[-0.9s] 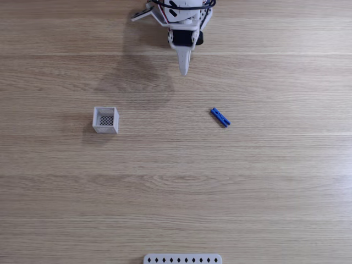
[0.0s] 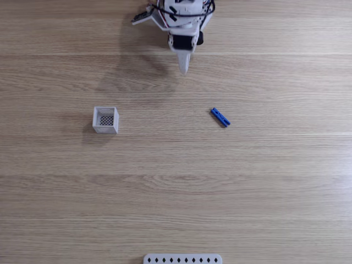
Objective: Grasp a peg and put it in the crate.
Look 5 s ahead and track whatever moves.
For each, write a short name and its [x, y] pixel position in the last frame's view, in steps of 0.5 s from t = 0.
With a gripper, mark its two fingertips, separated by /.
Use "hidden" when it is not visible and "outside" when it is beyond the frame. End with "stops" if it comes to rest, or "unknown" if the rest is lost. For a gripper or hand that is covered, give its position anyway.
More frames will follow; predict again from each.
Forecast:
blue clothes peg: [221, 117] [221, 117] [221, 117] [221, 117] [221, 117] [219, 118] [214, 124] [158, 124] [112, 116] [101, 119] [91, 114]
gripper: [186, 71]/[186, 71] [183, 78]/[183, 78] [190, 94]/[190, 94] [211, 106]/[215, 103] [215, 117]/[231, 109] [213, 120]/[222, 115] [213, 118]/[215, 117] [166, 125]/[169, 126] [112, 112]/[114, 114] [107, 117]/[109, 118] [98, 112]/[100, 113]

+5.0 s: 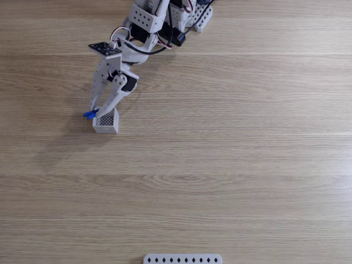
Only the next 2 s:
blue clothes peg: [91, 114] [107, 119] stops
gripper: [98, 112]/[100, 113] [98, 112]/[100, 113] [158, 110]/[158, 110] [185, 70]/[185, 70] [185, 68]/[185, 68]

